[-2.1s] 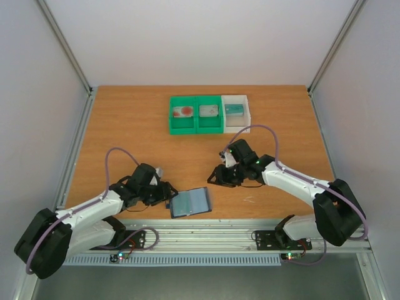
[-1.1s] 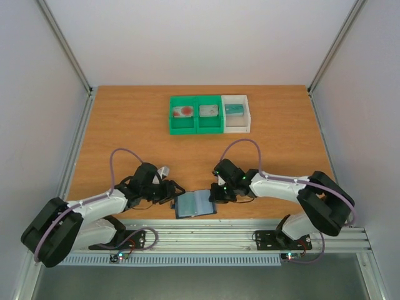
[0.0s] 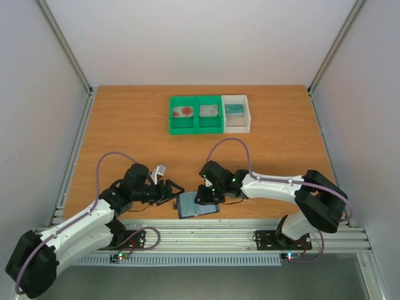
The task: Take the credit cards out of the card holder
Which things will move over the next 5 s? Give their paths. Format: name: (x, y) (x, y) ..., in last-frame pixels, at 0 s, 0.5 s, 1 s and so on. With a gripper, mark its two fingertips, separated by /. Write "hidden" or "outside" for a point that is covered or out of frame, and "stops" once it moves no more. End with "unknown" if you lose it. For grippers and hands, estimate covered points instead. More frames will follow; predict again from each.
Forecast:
dark blue card holder: (198, 203) (194, 201) (191, 199) stops
teal credit card: (188, 204) (185, 202) (182, 200) stops
robot's left gripper: (176, 195)/(184, 190) (172, 199)/(181, 193) (173, 202)/(183, 195) (176, 201)/(184, 196) (173, 198)/(182, 192) (178, 198)/(187, 192) (180, 197)/(188, 191) (187, 195)/(193, 190) (200, 193)/(205, 189) (192, 191)/(199, 188) (177, 196)/(179, 195)
robot's right gripper: (195, 202)/(199, 201) (192, 202)/(193, 202) (190, 197)/(190, 197) (190, 197)/(190, 197) (189, 197)/(190, 197) (189, 197)/(190, 197) (189, 195)/(192, 196) (202, 190)/(206, 190) (211, 186)/(216, 186) (206, 190)/(211, 190) (194, 194)/(199, 194)

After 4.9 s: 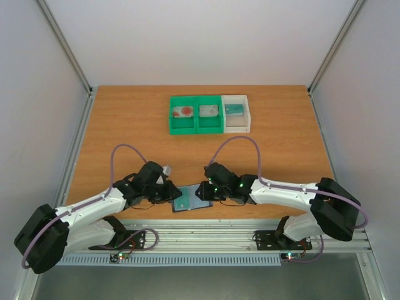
robot's left gripper: (178, 194)/(181, 193) (173, 200)/(174, 199) (171, 202)/(173, 202) (171, 202)/(172, 202) (171, 202)/(172, 202) (170, 202)/(172, 202) (172, 197)/(177, 195) (173, 198)/(176, 197) (173, 198)/(176, 197) (174, 197)/(177, 196) (176, 195)/(179, 194)
robot's right gripper: (196, 194)/(200, 194) (186, 199)/(191, 199) (187, 201)/(190, 201) (187, 201)/(190, 201) (189, 200)/(190, 200) (191, 198)/(193, 197) (188, 200)/(192, 200) (189, 200)/(192, 200) (192, 199)/(195, 199) (192, 201)/(195, 201) (197, 200)/(199, 200)

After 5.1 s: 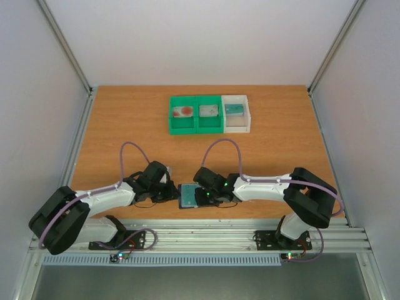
robot's right gripper: (197, 201)/(199, 200) (195, 201)/(198, 201) (200, 198)/(202, 197) (195, 198)/(199, 198) (195, 198)/(197, 197) (203, 197)/(204, 197) (198, 192)/(201, 192) (190, 189)/(193, 189) (194, 192)/(196, 192) (198, 190)/(200, 190) (194, 191)/(197, 191)

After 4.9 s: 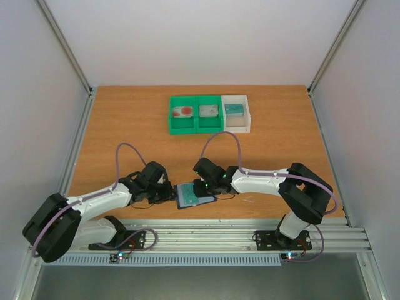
teal credit card: (190, 194) (190, 194) (190, 194) (190, 194) (191, 194) (192, 194) (193, 192) (195, 190) (196, 187) stops
robot's left gripper: (172, 196)/(177, 194) (175, 196)/(180, 194) (179, 194)/(180, 194) (178, 194)/(180, 194) (178, 194)/(180, 193) (178, 194)/(180, 193) (178, 194)/(180, 193) (173, 195)/(181, 191) (179, 186)/(187, 181) (188, 180)/(190, 178) (190, 180)/(190, 180)
robot's right gripper: (194, 191)/(197, 191) (195, 192)/(198, 191) (195, 192)/(196, 192) (199, 191)/(199, 191) (197, 191)/(200, 191) (197, 191)/(197, 192) (201, 190)/(201, 190) (204, 188)/(204, 188) (202, 184)/(202, 184) (200, 181)/(201, 181) (203, 185)/(205, 185)

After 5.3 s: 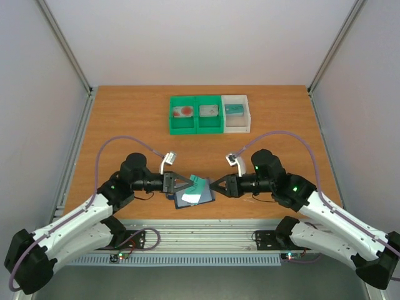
teal credit card: (194, 187) (195, 195) (196, 204) (196, 204) (197, 201) (200, 195) (207, 173) (221, 138) (233, 114) (233, 109) (232, 108)
robot's left gripper: (192, 183)/(192, 183) (196, 197)/(196, 197) (197, 198)/(197, 198) (197, 198)/(197, 198) (197, 198)/(197, 198) (189, 186)/(196, 189) (169, 185)/(188, 187) (159, 196)/(177, 195) (168, 194)/(181, 193) (177, 191)/(188, 190) (176, 187)/(188, 187)
robot's right gripper: (211, 186)/(214, 185) (210, 196)/(215, 193) (208, 200)/(211, 197) (208, 202)/(210, 199) (208, 202)/(208, 202) (210, 196)/(210, 196) (212, 176)/(212, 176) (225, 140)/(225, 140) (239, 113)/(239, 113) (244, 106)/(244, 106) (234, 107)/(234, 107)

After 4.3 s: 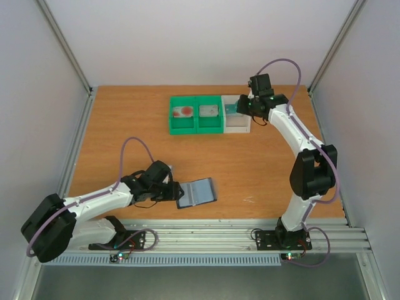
robot's left gripper: (172, 194)/(184, 193) (178, 189)/(189, 188) (175, 185)/(188, 185) (175, 184)/(188, 184) (171, 186)/(184, 186) (169, 187)/(182, 186) stops
robot's right gripper: (242, 107)/(242, 107) (239, 107)/(239, 107) (232, 104)/(232, 104) (234, 103)/(236, 104) (238, 106)/(239, 107) (230, 102)/(230, 102) (232, 104)/(233, 104) (235, 107)/(235, 107) (239, 107)/(239, 107) (238, 107)/(239, 108) (232, 118)/(237, 120)

